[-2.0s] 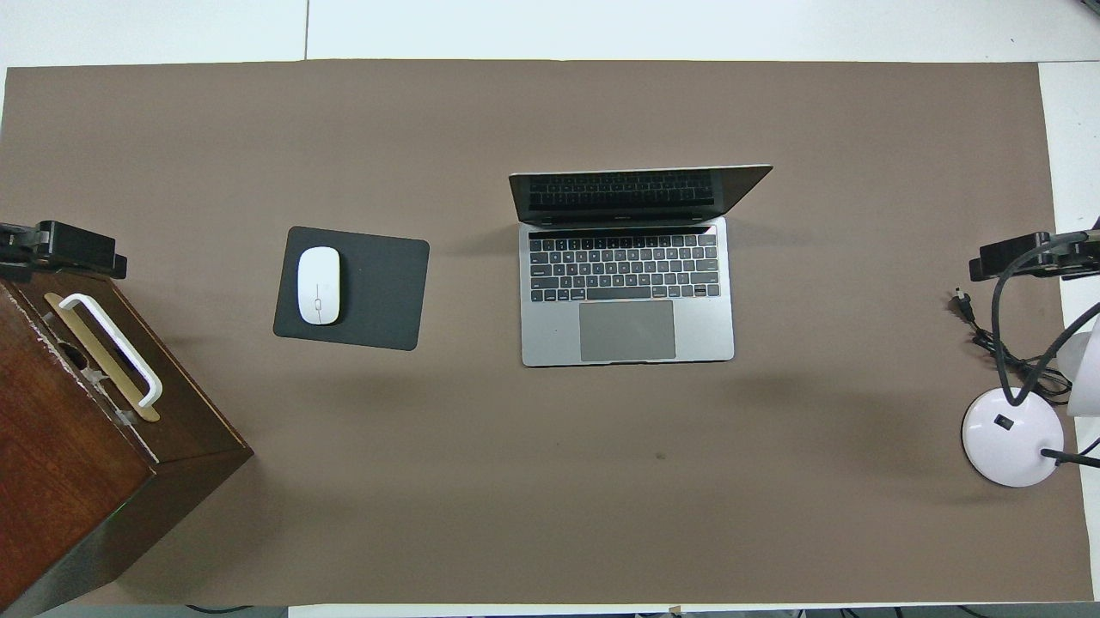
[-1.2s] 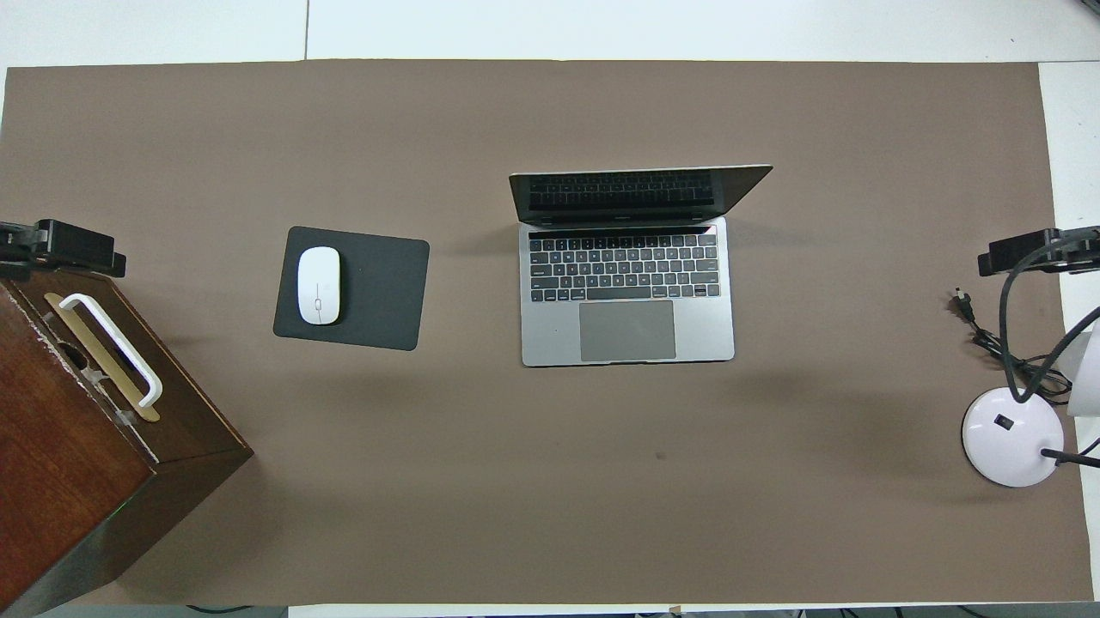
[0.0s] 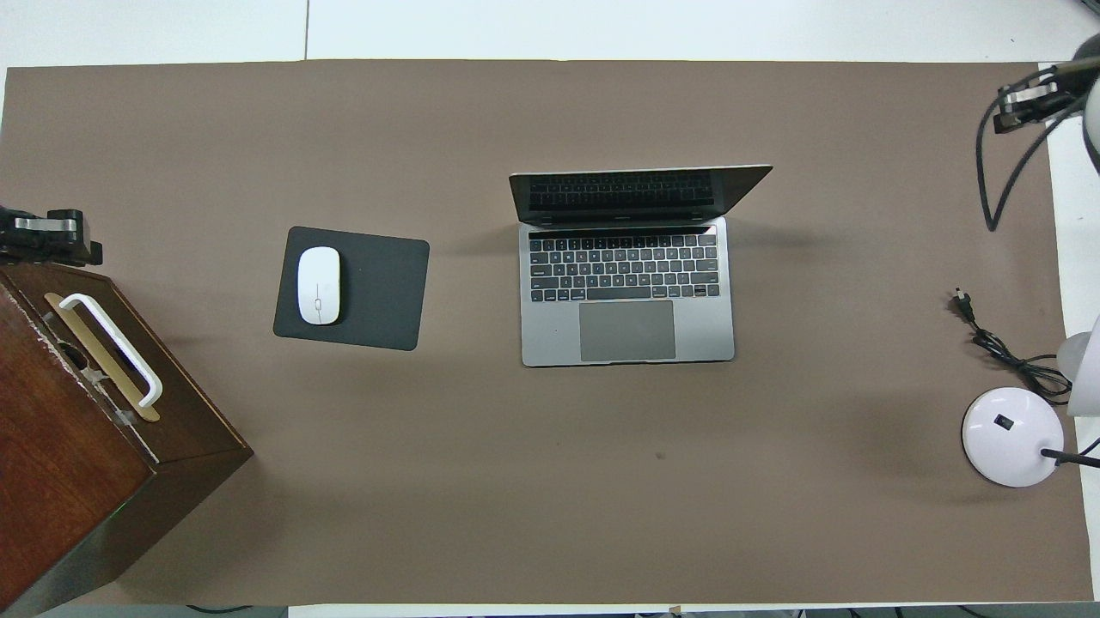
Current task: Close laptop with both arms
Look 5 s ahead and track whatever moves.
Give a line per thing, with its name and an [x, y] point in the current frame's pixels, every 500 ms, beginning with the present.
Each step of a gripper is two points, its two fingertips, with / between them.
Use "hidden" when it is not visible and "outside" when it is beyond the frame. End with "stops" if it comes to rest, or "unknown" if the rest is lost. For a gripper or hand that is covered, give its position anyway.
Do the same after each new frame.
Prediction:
robot's left gripper: [93, 251]/[72, 253] [84, 247]/[84, 248] [147, 250]/[147, 250] [272, 264]/[271, 264] [354, 289]/[353, 289] [420, 306]/[419, 306] [474, 323]/[473, 322] [509, 326]/[509, 326] [526, 329]/[526, 329] [537, 333]/[537, 333] [540, 336]/[539, 336]
robot's right gripper: [1002, 121]/[1001, 121] [840, 100]/[840, 100] [778, 111]/[777, 111] [724, 124]/[723, 124] [709, 140]/[709, 140] [711, 145]/[710, 145] [711, 145]/[710, 145] [715, 145]/[714, 144] [716, 144]/[715, 144] [724, 144]/[723, 144] [726, 144]/[725, 143]

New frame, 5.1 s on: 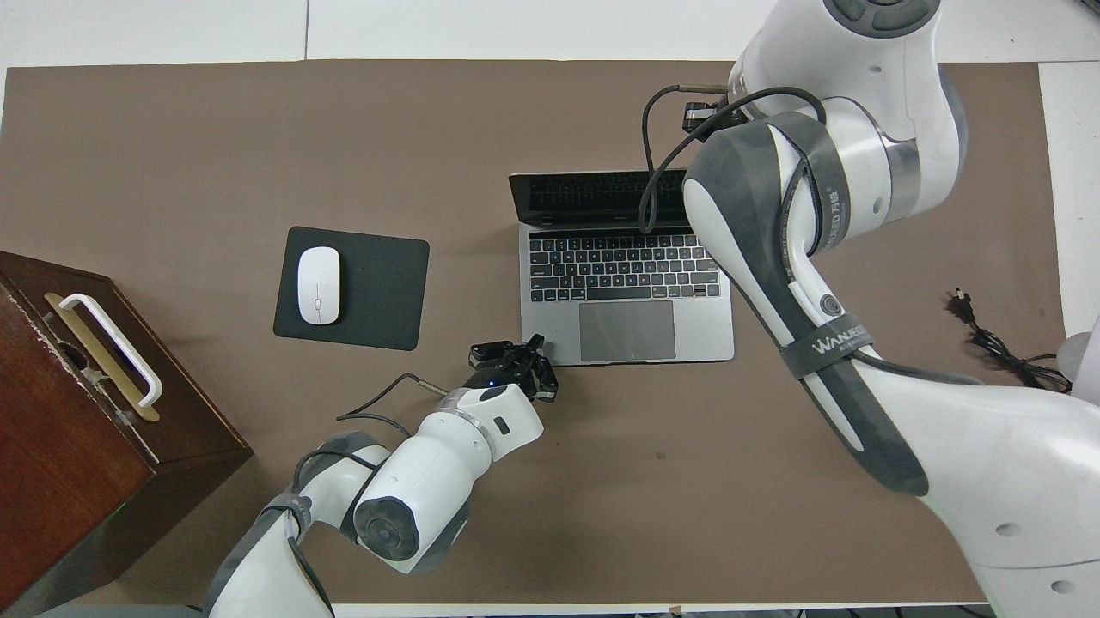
silver laptop: [629, 266] [629, 272] [630, 281] [631, 288] stops
robot's right gripper: [721, 146]/[721, 146] [706, 173]/[705, 173] [701, 198]/[700, 198] [686, 272]/[685, 271] [688, 293]/[687, 293] [688, 303]/[688, 303] [688, 306]/[687, 306] [687, 305]/[686, 304] [685, 303]/[684, 303] stops

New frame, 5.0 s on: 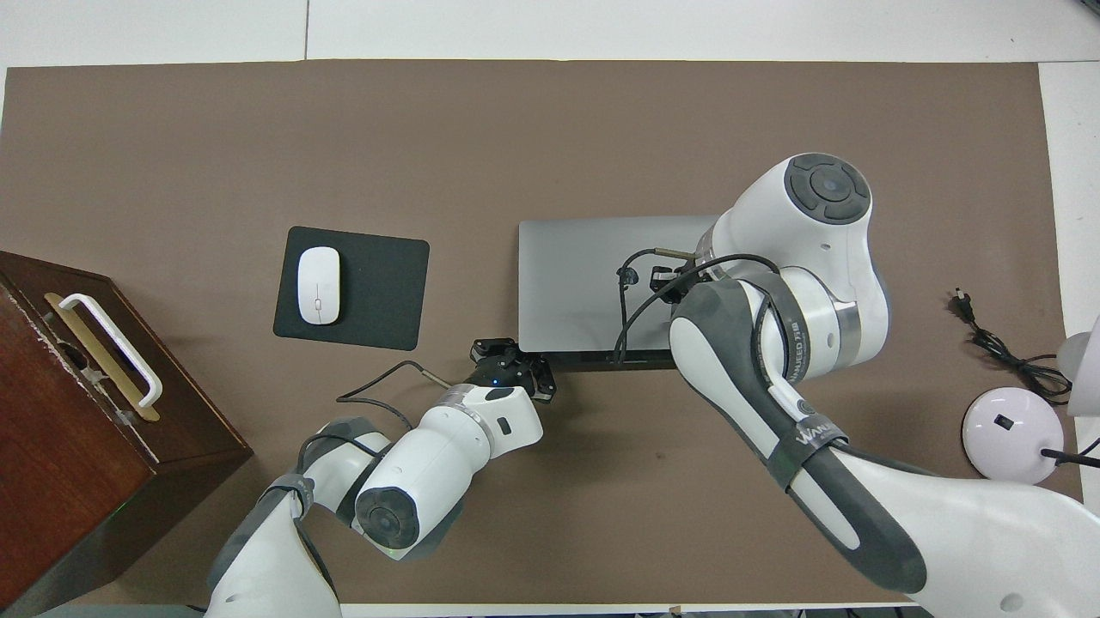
robot's left gripper: [540, 336]/[539, 336] [540, 336]/[539, 335] [539, 336]/[539, 335] [540, 336]/[539, 335] [539, 335]/[539, 335] [536, 333]/[536, 332] [528, 330]/[528, 329] [518, 338]/[517, 338] [500, 360]/[499, 359] [466, 395]/[465, 395] [397, 413]/[397, 413]
robot's right gripper: [677, 306]/[677, 306] [676, 307]/[676, 307] [677, 308]/[676, 308] [694, 301]/[694, 301] [743, 277]/[743, 277] [841, 276]/[840, 276] [942, 286]/[896, 284] [1041, 306]/[950, 303] [1053, 327]/[963, 324] [1044, 296]/[956, 295] [1057, 286]/[968, 283]

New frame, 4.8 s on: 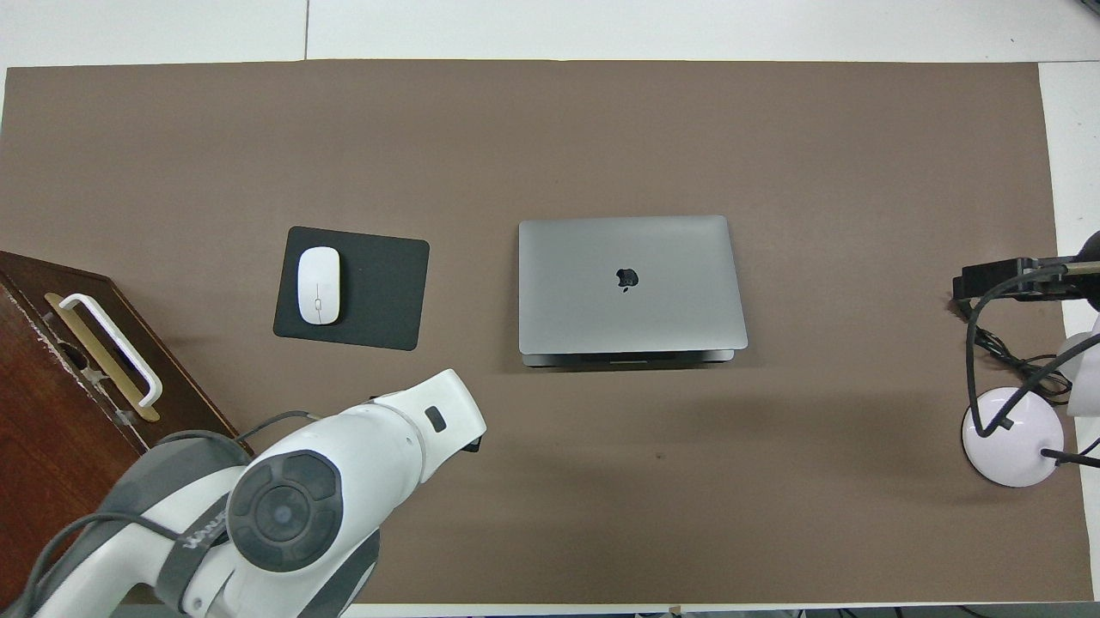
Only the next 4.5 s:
robot's left gripper: [432, 411]/[431, 410] [346, 403]/[345, 403] [231, 361]/[220, 359] [171, 324]/[84, 320] [92, 263]/outside [83, 247]/outside [117, 284]/[22, 292] stops
robot's right gripper: [1051, 285]/[963, 283] [1065, 291]/[975, 288] [1063, 289]/[974, 286] [1065, 289]/[976, 287] [1075, 291]/[983, 289] stops

